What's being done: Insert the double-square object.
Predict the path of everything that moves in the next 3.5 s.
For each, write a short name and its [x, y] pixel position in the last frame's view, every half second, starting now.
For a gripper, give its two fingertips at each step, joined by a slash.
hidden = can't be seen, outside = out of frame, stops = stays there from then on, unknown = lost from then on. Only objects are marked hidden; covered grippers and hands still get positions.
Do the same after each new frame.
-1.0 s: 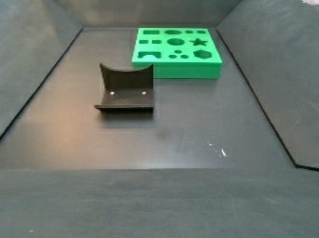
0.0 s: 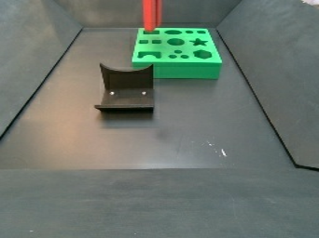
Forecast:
red double-square peg: [152, 4] [155, 6] [156, 7] [154, 9] [150, 11] [149, 12] [149, 13] [149, 19]
robot gripper: outside outside outside outside [144, 1]/[145, 0] [143, 1]/[144, 0] [143, 3]/[144, 0] [143, 11]/[144, 7]

